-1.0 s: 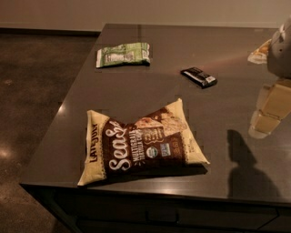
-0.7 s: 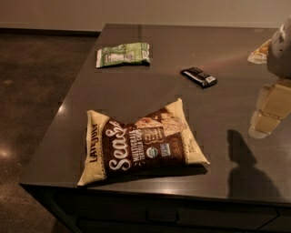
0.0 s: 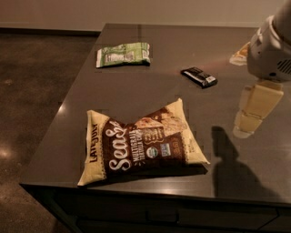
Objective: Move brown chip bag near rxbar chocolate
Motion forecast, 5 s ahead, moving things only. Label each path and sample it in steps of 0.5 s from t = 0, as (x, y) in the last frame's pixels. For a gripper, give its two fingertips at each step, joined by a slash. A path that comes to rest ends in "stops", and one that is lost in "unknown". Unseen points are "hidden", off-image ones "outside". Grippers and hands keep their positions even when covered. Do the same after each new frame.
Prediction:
brown chip bag: (140, 145) (140, 145) (140, 145) (140, 145) (140, 145) (141, 142) (145, 136) (158, 120) (175, 101) (185, 89) (193, 86)
robot gripper: (241, 135)/(231, 61) (223, 144)/(210, 72) (203, 159)/(187, 86) (182, 174)/(166, 100) (168, 171)/(155, 106) (161, 161)/(152, 111) (162, 144)/(160, 117) (173, 123)/(172, 106) (188, 103)/(186, 89) (196, 92)/(194, 79) (204, 89)/(202, 76)

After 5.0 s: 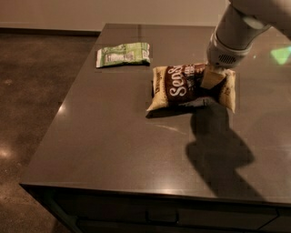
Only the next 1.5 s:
brown chip bag: (193, 86) (197, 88) (198, 91) (198, 92)
robot gripper: (204, 89)/(202, 76) (207, 90)/(205, 77) (210, 99)/(208, 65) (211, 108)/(210, 53)

